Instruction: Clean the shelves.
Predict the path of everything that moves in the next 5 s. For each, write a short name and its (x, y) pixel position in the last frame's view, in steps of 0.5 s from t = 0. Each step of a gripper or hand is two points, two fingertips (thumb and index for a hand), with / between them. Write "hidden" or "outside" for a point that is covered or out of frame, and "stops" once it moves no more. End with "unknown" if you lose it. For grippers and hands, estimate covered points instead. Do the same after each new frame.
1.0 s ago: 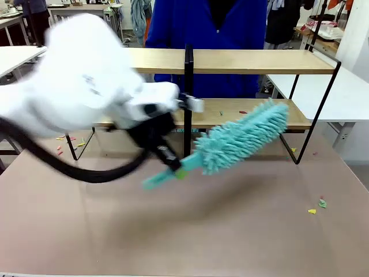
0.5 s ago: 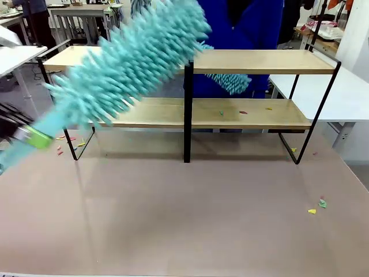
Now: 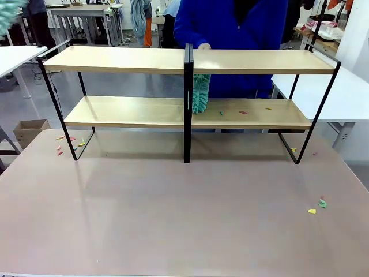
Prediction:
teal microfiber duster with handle: (7, 14) hidden hidden hidden (94, 120) (102, 156) (103, 190) (103, 194) (103, 191) (104, 192) (104, 203)
darker teal microfiber duster: (201, 84) (217, 91) (250, 93) (277, 95) (277, 86) (249, 84) hidden hidden hidden hidden hidden
small blue-green scrap: (221, 113) hidden hidden hidden (306, 150) stops
small red scrap: (243, 113) (243, 113) hidden hidden (287, 108) (294, 145) (295, 154) stops
small yellow scrap: (269, 109) (269, 109) (269, 109) hidden (299, 150) stops
human hand: (208, 51)/(202, 54) (223, 65)/(219, 68) (241, 71)/(235, 76) (259, 75)/(255, 80) (253, 73)/(249, 77) (222, 74)/(217, 76) outside outside outside outside outside
robot's left gripper: outside outside outside outside (2, 151)/(7, 152) (17, 201)/(21, 202) (29, 210)/(32, 211) (62, 216)/(63, 218) (53, 198)/(60, 209) (40, 172)/(44, 177) (15, 115)/(16, 126)
robot's right gripper: outside outside outside outside (306, 100)/(297, 98) (328, 140)/(329, 120) (313, 154)/(309, 134) (309, 169)/(302, 148) (311, 167)/(305, 146) (314, 168)/(307, 147) (313, 166)/(308, 145)

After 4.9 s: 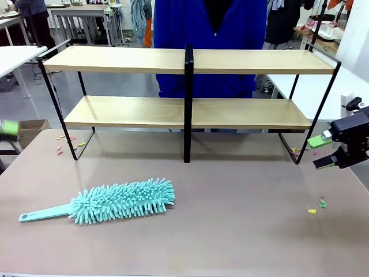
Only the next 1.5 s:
robot's left gripper: (15, 132)/(14, 140) (25, 98)/(34, 112) (21, 98)/(27, 110) (21, 98)/(28, 110)
robot's right gripper: (314, 166)/(308, 145) (317, 152)/(315, 128) (313, 158)/(309, 136) (313, 158)/(309, 136)

